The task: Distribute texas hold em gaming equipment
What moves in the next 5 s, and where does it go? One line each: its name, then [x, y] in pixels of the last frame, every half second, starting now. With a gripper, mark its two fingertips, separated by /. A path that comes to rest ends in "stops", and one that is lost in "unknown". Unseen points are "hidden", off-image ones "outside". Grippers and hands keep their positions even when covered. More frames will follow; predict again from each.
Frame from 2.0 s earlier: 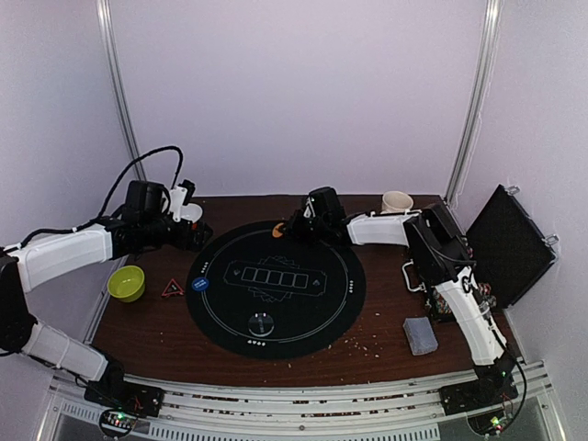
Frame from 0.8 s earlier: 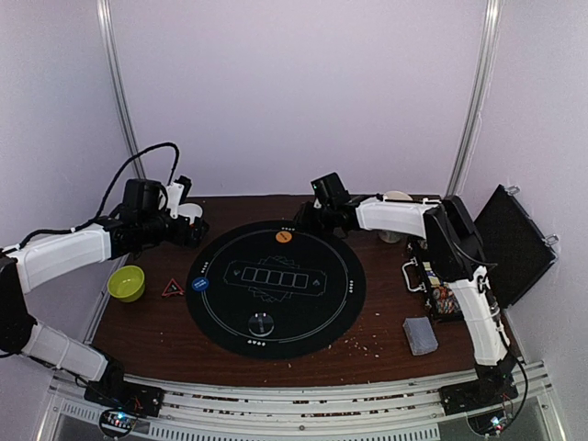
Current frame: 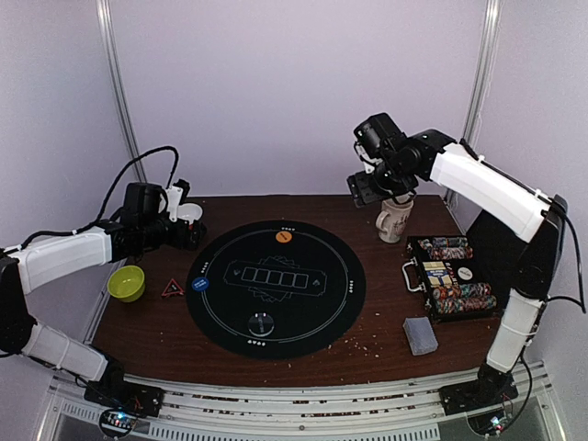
dark poker chip stack: [434, 254] [434, 254] [434, 254] [434, 254] [434, 254] [434, 254] [434, 253] [435, 253] [426, 234] [391, 226] [328, 237]
left gripper: [194, 248]/[206, 232] [193, 248]/[205, 231] [193, 247]/[205, 230] [194, 250]/[206, 234] [195, 251]/[207, 234] [195, 251]/[207, 234] [195, 251]/[207, 234] [195, 251]/[207, 234] [192, 250]/[208, 229] [198, 262]/[220, 238] [231, 279]/[252, 265]
right gripper: [358, 207]/[351, 188] [403, 261]/[395, 244] [435, 246]/[424, 236] [434, 249]/[421, 242] [437, 252]/[422, 248] [439, 254]/[424, 252] [439, 253]/[427, 252] [440, 252]/[429, 252] [432, 233]/[421, 233] [396, 226]/[385, 225] [333, 239]/[323, 235]

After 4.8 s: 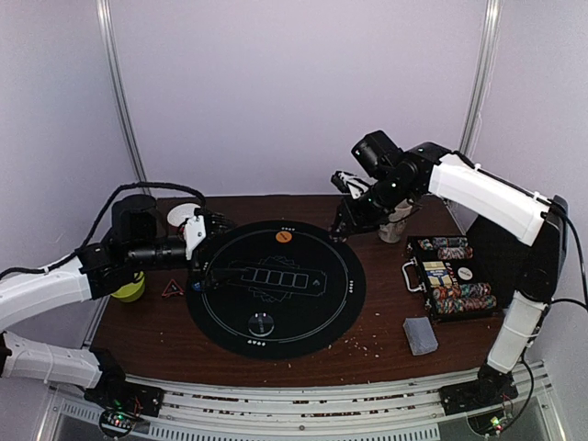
dark poker chip stack: [337, 237] [312, 238] [287, 239] [282, 239] [281, 239] [277, 246] [267, 262] [237, 283] hidden hidden hidden
left gripper: [220, 284]/[245, 269] [250, 272]/[265, 256] [280, 259]/[285, 244] [282, 253]/[285, 240] [281, 249]/[284, 239] [276, 252]/[280, 244] [265, 268]/[271, 260] [235, 290]/[243, 281] [209, 299]/[216, 290] [190, 303]/[197, 295] [190, 303]/[197, 294]
right gripper: [343, 238]/[332, 235] [317, 241]/[308, 235] [291, 243]/[284, 235] [285, 243]/[279, 235] [285, 244]/[278, 235] [284, 248]/[275, 235] [281, 255]/[272, 239] [297, 234]/[285, 223] [311, 232]/[297, 223] [320, 234]/[306, 225] [321, 233]/[308, 223]

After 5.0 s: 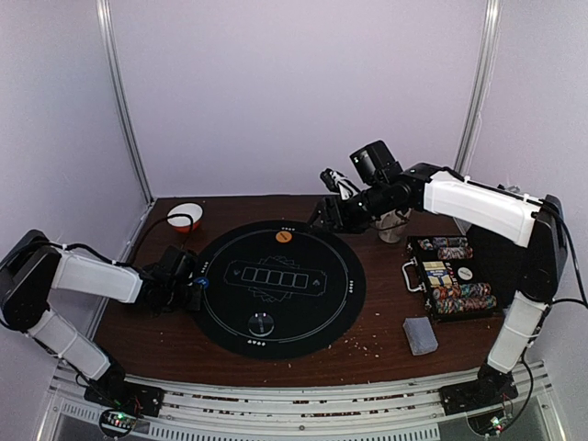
reddish poker chip stack: [425, 244] [425, 244] [425, 244] [425, 244] [426, 244] [427, 244] [429, 244] [429, 244] [430, 244] [431, 244] [435, 237]
left gripper: [190, 303]/[198, 294] [190, 306]/[199, 293] [195, 309]/[205, 290] [193, 283]/[204, 264] [193, 273]/[205, 254] [197, 275]/[210, 255] [200, 278]/[212, 258] [202, 280]/[213, 260] [203, 282]/[214, 262] [203, 279]/[216, 258] [200, 267]/[218, 244]
right gripper: [321, 232]/[308, 223] [322, 231]/[308, 223] [335, 222]/[322, 217] [402, 234]/[388, 230] [432, 240]/[418, 237] [433, 241]/[418, 239] [435, 239]/[421, 237] [435, 241]/[420, 239] [435, 243]/[420, 242] [436, 244]/[422, 243] [440, 236]/[428, 236]

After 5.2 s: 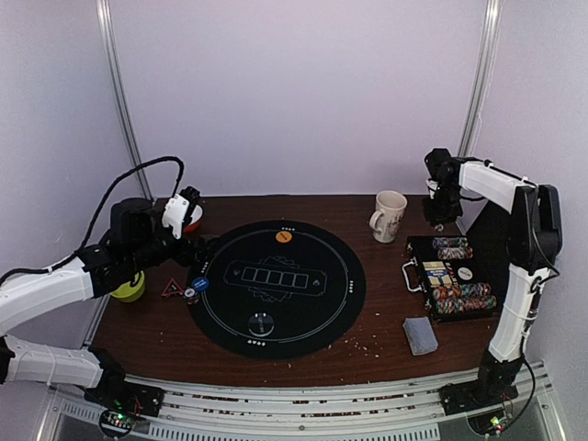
reddish poker chip stack: [439, 227] [389, 207] [302, 236] [291, 234] [290, 233] [289, 232] [285, 236] [271, 225] hidden hidden hidden
white poker chip: hidden hidden [302, 241] [293, 237] [292, 236] [291, 234] [278, 284] [277, 291] stops
left gripper: [199, 265]/[220, 241] [222, 257]/[248, 239] [259, 269]/[277, 251] [280, 252]/[289, 237] [283, 246]/[290, 233] [285, 240]/[290, 229] [282, 240]/[289, 231] [266, 231]/[275, 223] [261, 240]/[272, 231] stops
right gripper: [445, 225]/[433, 225] [395, 207]/[384, 203] [308, 235]/[296, 231] [297, 231]/[285, 228] [295, 230]/[284, 227] [294, 230]/[283, 226] [296, 231]/[282, 224] [317, 221]/[303, 214] [327, 240]/[314, 233] stops

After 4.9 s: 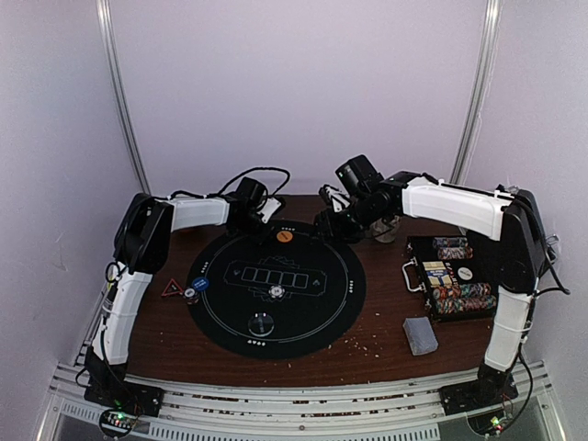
white poker chip: [277, 291] [277, 291] [277, 291] [277, 291] hidden [265, 287] [265, 287] hidden [264, 287] [263, 285] hidden
left gripper: [261, 241]/[273, 232] [259, 241]/[274, 230] [256, 242]/[273, 228] [242, 239]/[257, 226] [220, 231]/[234, 219] [216, 234]/[230, 220] [218, 247]/[233, 235] [243, 274]/[260, 263] [259, 290]/[272, 282] [258, 290]/[267, 282] [243, 277]/[252, 270]
right gripper: [324, 243]/[311, 236] [322, 241]/[309, 234] [320, 240]/[307, 233] [297, 271]/[284, 259] [281, 297]/[268, 285] [279, 299]/[266, 287] [295, 277]/[283, 266] [318, 258]/[306, 249] [331, 248]/[320, 240] stops

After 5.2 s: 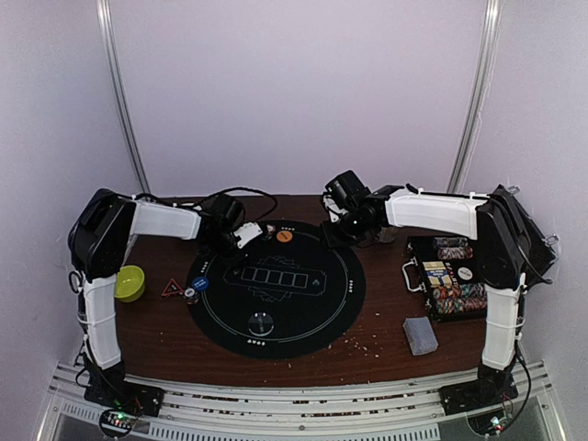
left gripper: [234, 270]/[243, 264] [231, 248]/[240, 242] [230, 242]/[239, 236] [227, 241]/[237, 234] [223, 241]/[232, 234] [232, 239]/[242, 233] [219, 235]/[230, 226] [195, 230]/[208, 217] [180, 245]/[193, 226] [191, 239]/[209, 222] [196, 232]/[215, 217]
right gripper: [332, 249]/[322, 241] [332, 249]/[322, 241] [332, 250]/[323, 241] [333, 251]/[324, 242] [334, 252]/[325, 242] [334, 252]/[325, 243] [345, 254]/[336, 243] [358, 257]/[351, 243] [392, 307]/[385, 289] [406, 339]/[432, 324] [408, 347]/[440, 339]

